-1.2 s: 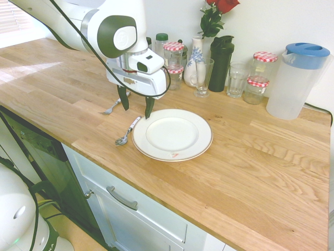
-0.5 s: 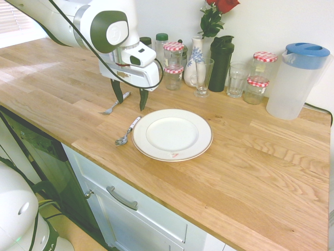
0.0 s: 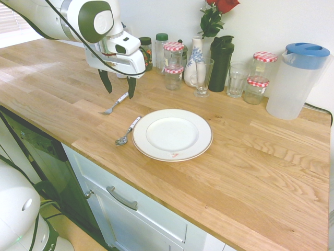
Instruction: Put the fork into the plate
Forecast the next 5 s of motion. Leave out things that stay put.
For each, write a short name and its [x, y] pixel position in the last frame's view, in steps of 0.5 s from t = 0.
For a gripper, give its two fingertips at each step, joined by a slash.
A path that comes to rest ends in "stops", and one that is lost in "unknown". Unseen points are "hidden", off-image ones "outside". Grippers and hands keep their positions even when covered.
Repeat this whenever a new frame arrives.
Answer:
fork with white handle: [115, 104] [115, 104] [115, 104] [115, 104] [115, 104] [114, 104] [116, 103] [125, 102] [142, 105] [159, 118] [163, 125]
gripper: [131, 96]/[112, 91] [126, 94]/[109, 90] [129, 98]/[113, 94] [131, 100]/[115, 95] [127, 99]/[118, 97] [123, 98]/[120, 97] [124, 97]/[123, 97] [129, 91]/[129, 91] [152, 95]/[151, 95] [173, 112]/[173, 112] [175, 121]/[175, 120]

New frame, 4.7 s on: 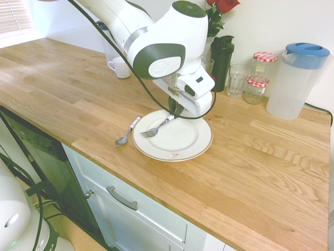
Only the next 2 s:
fork with white handle: [163, 123] [163, 127] [163, 129] [162, 131] [161, 132]
gripper: [175, 116]/[175, 116] [175, 121]/[175, 121] [175, 124]/[175, 124] [176, 126]/[174, 124] [180, 128]/[173, 122]

